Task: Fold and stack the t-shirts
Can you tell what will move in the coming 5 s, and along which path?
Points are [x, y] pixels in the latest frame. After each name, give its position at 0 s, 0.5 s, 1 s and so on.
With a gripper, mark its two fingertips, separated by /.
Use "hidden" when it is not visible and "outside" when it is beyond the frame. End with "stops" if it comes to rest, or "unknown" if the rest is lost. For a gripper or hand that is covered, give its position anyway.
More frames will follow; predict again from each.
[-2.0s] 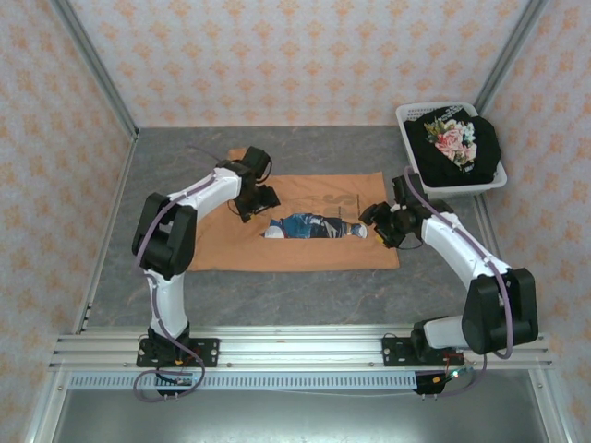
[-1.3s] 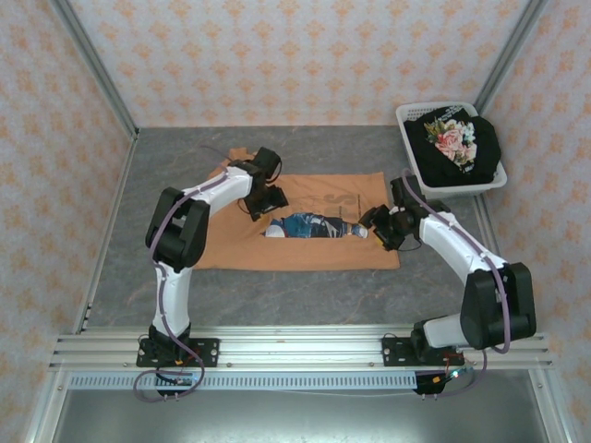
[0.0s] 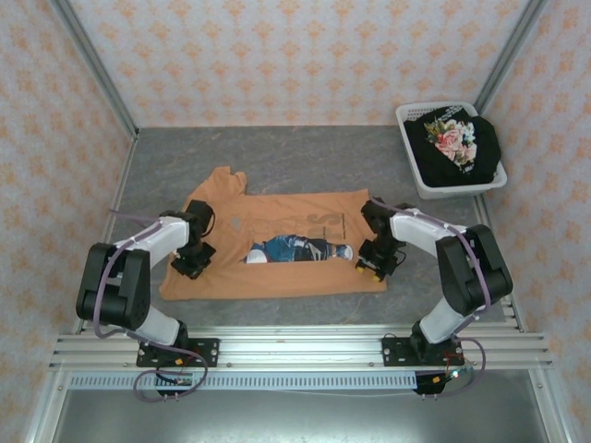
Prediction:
orange t-shirt: [272, 243] [272, 247] [272, 247] [272, 247] [272, 247] [272, 247] [272, 247] [272, 247] [272, 250] [273, 257] [273, 261]
robot's left gripper: [196, 274]/[199, 271] [198, 190]/[208, 181] [213, 167]/[226, 162] [218, 174]/[230, 170] [221, 175]/[225, 174] [219, 175]/[219, 175] [214, 162]/[215, 162] [215, 167]/[215, 167] [211, 168]/[211, 168] [195, 201]/[195, 201] [179, 245]/[179, 245]
robot's right gripper: [364, 272]/[373, 277] [358, 212]/[372, 221] [357, 190]/[370, 198] [356, 192]/[369, 200] [356, 192]/[369, 200] [356, 185]/[368, 192] [356, 184]/[369, 192] [364, 190]/[366, 192] [366, 190]/[366, 190] [371, 196]/[371, 196] [375, 218]/[375, 218]

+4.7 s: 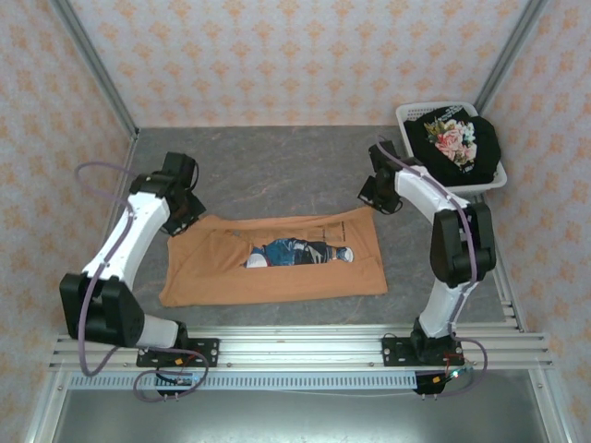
robot's left gripper: [187, 221]/[187, 221] [178, 258]/[178, 258] [183, 275]/[183, 275] [183, 284]/[183, 284] [190, 285]/[190, 285] [210, 277]/[210, 277] [224, 279]/[224, 279] [222, 286]/[222, 286] [196, 289]/[196, 289] [177, 289]/[181, 287] [188, 270]/[195, 265]
robot's right gripper: [372, 204]/[372, 204] [378, 226]/[378, 226] [380, 239]/[380, 239] [382, 245]/[382, 245] [381, 248]/[391, 253] [381, 233]/[393, 239] [378, 232]/[391, 238] [378, 233]/[390, 239] [376, 234]/[388, 240] [375, 234]/[387, 240] [369, 231]/[380, 237]

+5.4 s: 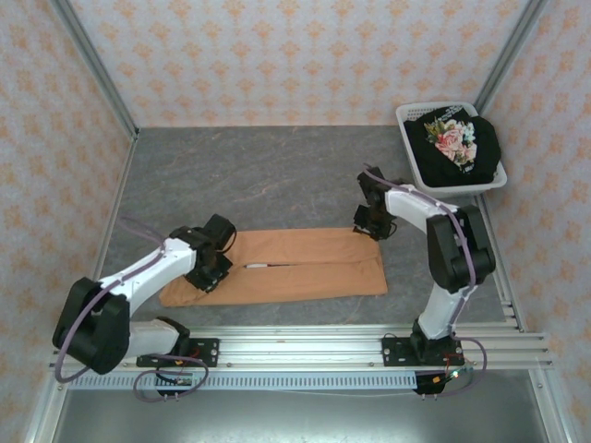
orange t-shirt: [273, 266] [274, 251] [304, 230] [314, 221] [315, 220] [315, 220] [315, 220] [314, 221] [313, 220] [310, 212] [310, 202]
robot's left gripper: [214, 283]/[218, 280] [209, 264]/[212, 262] [255, 181]/[259, 179] [292, 156]/[304, 147] [273, 202]/[287, 196] [274, 299]/[291, 293] [285, 299]/[286, 299] [285, 300]/[285, 300] [282, 305]/[282, 305] [287, 286]/[287, 286] [282, 236]/[282, 236]
robot's right gripper: [361, 233]/[367, 236] [366, 232]/[372, 235] [374, 271]/[379, 276] [337, 269]/[344, 280] [352, 240]/[365, 251] [355, 278]/[372, 284] [351, 289]/[368, 294] [344, 293]/[356, 298] [348, 297]/[348, 297] [348, 285]/[348, 285] [344, 233]/[344, 233]

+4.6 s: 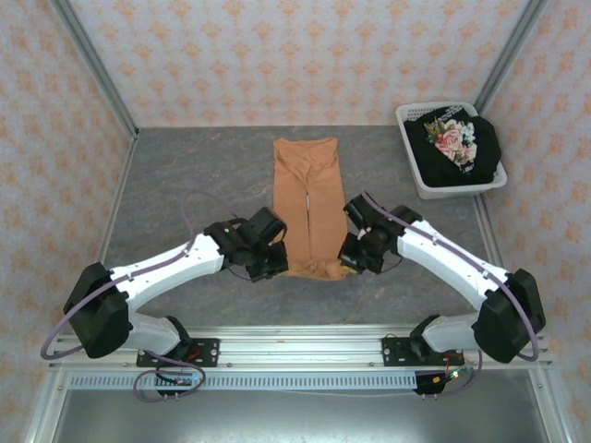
orange t-shirt: [309, 210] [310, 199] [310, 193] [310, 190] [309, 189] [309, 189] [309, 189] [309, 193] [309, 213] [309, 233] [312, 241]
robot's left gripper: [284, 270]/[284, 270] [281, 223]/[281, 223] [285, 189]/[285, 189] [287, 185]/[287, 185] [275, 183]/[289, 175] [265, 220]/[277, 210] [276, 242]/[287, 232] [282, 230]/[282, 229] [278, 175]/[278, 175] [272, 265]/[272, 265] [275, 280]/[275, 280]
robot's right gripper: [347, 267]/[347, 267] [340, 217]/[340, 217] [335, 191]/[335, 191] [334, 186]/[334, 186] [331, 172]/[344, 180] [343, 201]/[359, 211] [338, 228]/[350, 239] [342, 228]/[342, 228] [344, 182]/[344, 182] [341, 259]/[341, 259] [352, 286]/[352, 286]

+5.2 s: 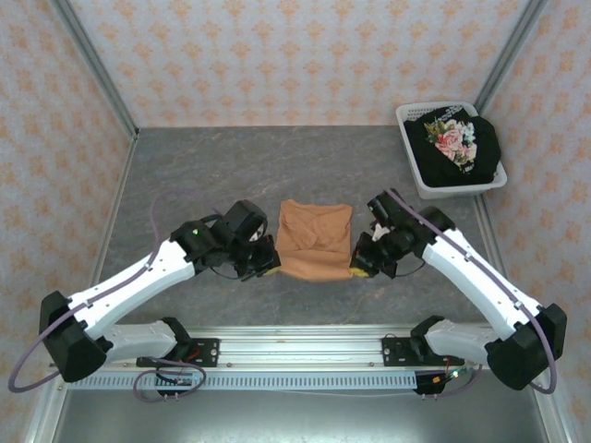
orange t-shirt: [314, 241] [315, 231] [311, 220] [308, 215] [308, 215] [308, 215] [301, 204] [236, 177] [197, 160] [189, 156] [187, 155]
robot's left gripper: [278, 265]/[278, 265] [282, 217]/[282, 217] [280, 196]/[281, 195] [264, 182]/[283, 166] [290, 255]/[301, 235] [308, 246]/[313, 228] [310, 229]/[311, 224] [242, 197]/[243, 193] [191, 175]/[193, 169] [187, 179]/[193, 163] [187, 157]/[202, 129]
robot's right gripper: [353, 270]/[353, 270] [351, 221]/[351, 221] [341, 200]/[341, 200] [341, 172]/[355, 184] [352, 208]/[365, 222] [353, 212]/[364, 226] [353, 215]/[365, 229] [354, 215]/[366, 230] [352, 213]/[364, 228] [349, 201]/[361, 215] [356, 161]/[373, 185]

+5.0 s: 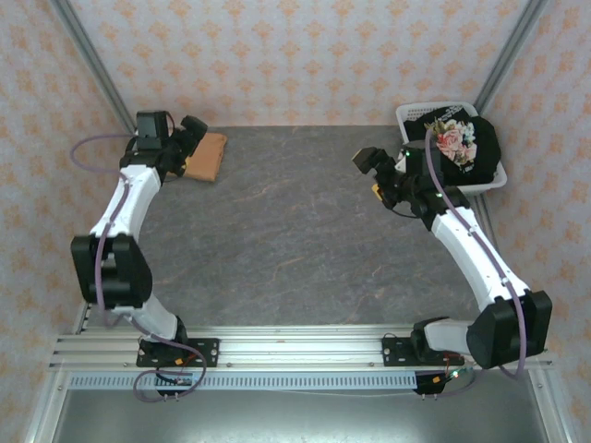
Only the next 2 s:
robot's left gripper: [187, 158]/[202, 130] [151, 205]/[180, 182] [159, 234]/[192, 223] [164, 213]/[196, 204] [174, 209]/[206, 204]
robot's right gripper: [356, 161]/[373, 186] [401, 164]/[428, 188] [405, 213]/[437, 224] [410, 207]/[440, 219] [406, 199]/[436, 210]

